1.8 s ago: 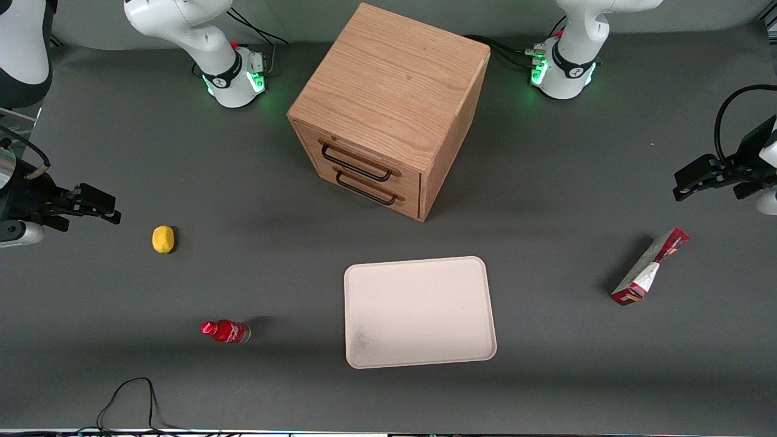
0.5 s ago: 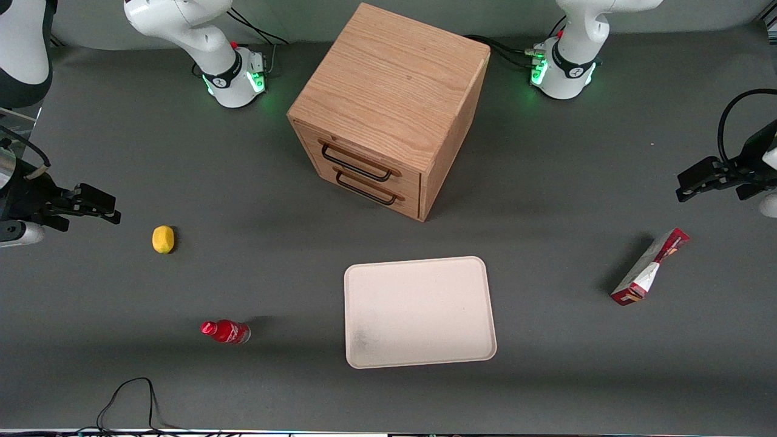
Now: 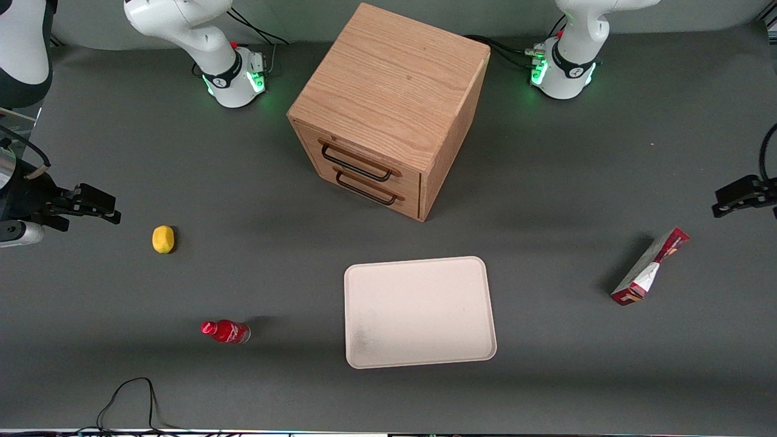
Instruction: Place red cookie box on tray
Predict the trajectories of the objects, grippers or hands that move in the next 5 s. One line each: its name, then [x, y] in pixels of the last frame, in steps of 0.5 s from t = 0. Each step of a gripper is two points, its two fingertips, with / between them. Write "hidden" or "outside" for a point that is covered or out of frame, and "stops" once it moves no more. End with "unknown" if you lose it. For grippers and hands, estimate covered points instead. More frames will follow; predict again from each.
red cookie box: [649, 266] [649, 266] [649, 266] [649, 266] [649, 266] [649, 266] [652, 268] [662, 269] [701, 254] [748, 229] [691, 234]
gripper: [717, 213]/[774, 215] [756, 201]/outside [748, 195]/outside [695, 232]/[733, 262] [658, 252]/[691, 278] [645, 260]/[675, 283] [648, 267]/[662, 279] [656, 273]/[657, 275] [700, 257]/[702, 258] [761, 219]/[763, 220] [689, 235]/[692, 236]

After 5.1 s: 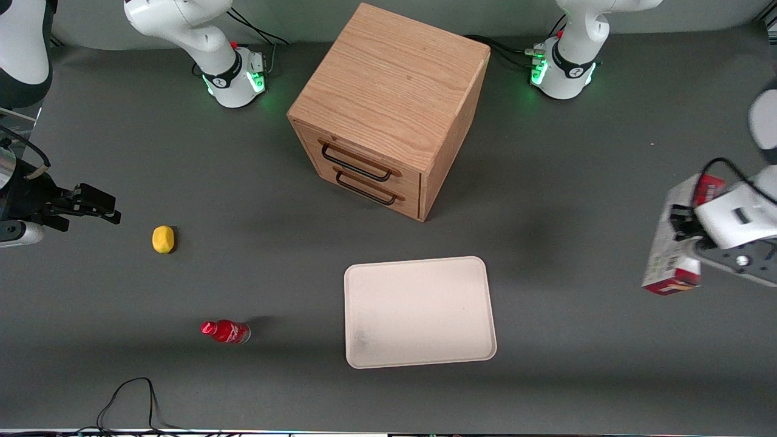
red cookie box: [684, 235] [574, 244] [541, 262] [508, 279] [482, 293] [480, 296] stops
gripper: [676, 237]/[679, 238] [572, 247]/[574, 247] [494, 242]/[496, 242] [486, 267]/[488, 267] [478, 297]/[480, 297] [475, 303]/[478, 303] [464, 305]/[492, 301] [482, 281]/[523, 275] [511, 249]/[560, 242] [623, 230]/[677, 226] [683, 214]/[738, 212]

